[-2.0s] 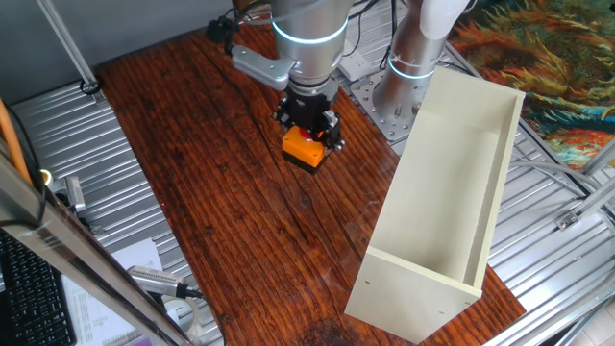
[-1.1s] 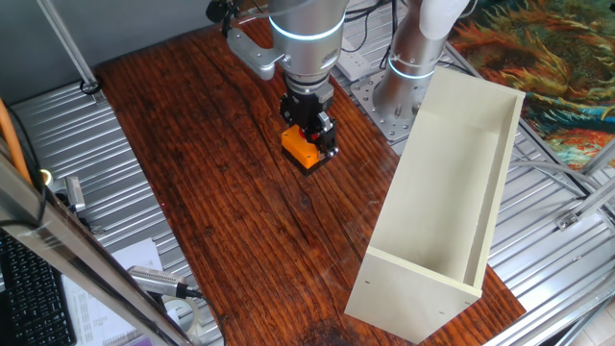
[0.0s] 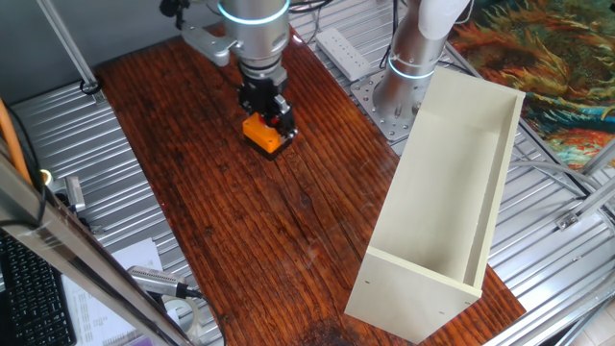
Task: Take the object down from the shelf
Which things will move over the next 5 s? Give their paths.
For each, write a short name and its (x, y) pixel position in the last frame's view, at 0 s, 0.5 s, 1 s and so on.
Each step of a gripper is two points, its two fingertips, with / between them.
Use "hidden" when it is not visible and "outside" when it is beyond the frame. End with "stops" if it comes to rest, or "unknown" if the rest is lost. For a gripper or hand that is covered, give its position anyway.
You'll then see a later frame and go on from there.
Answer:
orange box with red push button: (265, 136) (263, 135) (262, 133) (255, 124) (250, 117) (248, 116) (242, 114) (237, 116) (234, 122) (231, 124) (229, 127)
gripper: (282, 138)/(254, 119) (277, 137)/(251, 119) (275, 139)/(253, 117) (262, 126)/(242, 104) (260, 122)/(238, 102) (259, 122)/(240, 101) (251, 120)/(236, 97) (244, 125)/(228, 104) (238, 133)/(223, 112) stops

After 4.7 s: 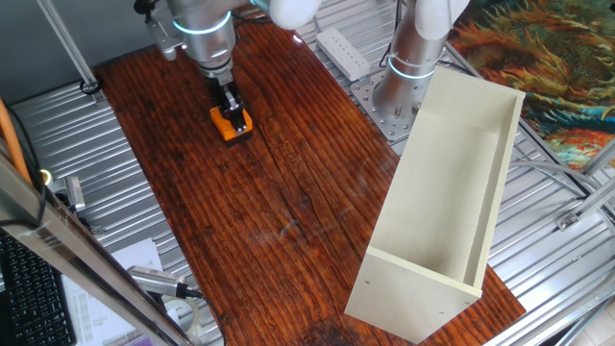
orange box with red push button: (232, 123) (228, 129) (221, 137) (214, 144) (210, 147) stops
gripper: (238, 132)/(223, 111) (233, 140)/(219, 118) (227, 149)/(212, 128) (221, 152)/(207, 131) (216, 156)/(203, 136) stops

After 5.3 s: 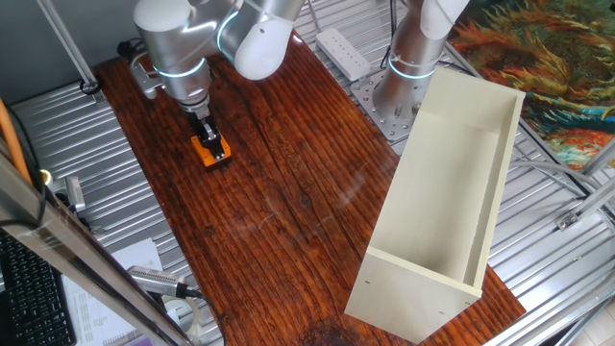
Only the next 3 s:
gripper: (217, 159)/(203, 139) (217, 159)/(203, 139) (215, 154)/(200, 133) (216, 149)/(197, 124) (215, 145)/(198, 121) (212, 139)/(203, 126) (208, 133)/(208, 132)

